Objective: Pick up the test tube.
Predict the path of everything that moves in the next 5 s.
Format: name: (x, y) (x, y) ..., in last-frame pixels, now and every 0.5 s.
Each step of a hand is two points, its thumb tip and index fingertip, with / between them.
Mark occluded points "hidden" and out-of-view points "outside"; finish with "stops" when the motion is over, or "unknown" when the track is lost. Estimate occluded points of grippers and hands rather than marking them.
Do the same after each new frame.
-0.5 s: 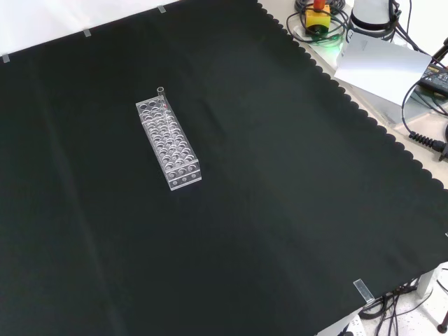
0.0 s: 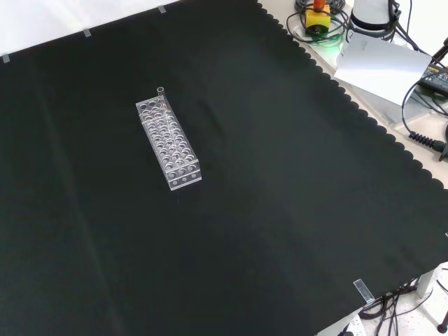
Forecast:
white and black robot hand: outside outside outside outside (202, 15)/(149, 7) (191, 41)/(141, 39) (189, 57)/(143, 55) (187, 73)/(144, 72) (188, 85)/(147, 85) (192, 92)/(153, 95) (191, 99)/(155, 101)

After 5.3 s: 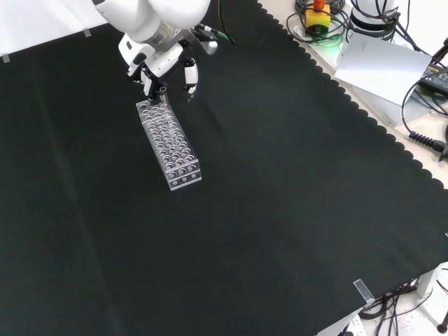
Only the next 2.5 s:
clear test tube: (165, 104) (168, 103) (167, 104) (166, 103) (165, 96) (160, 84)
white and black robot hand: (188, 102)/(154, 102) (176, 102)/(161, 99) (174, 102)/(159, 99) (172, 99)/(157, 97) (171, 91)/(156, 88) (168, 76)/(151, 73)

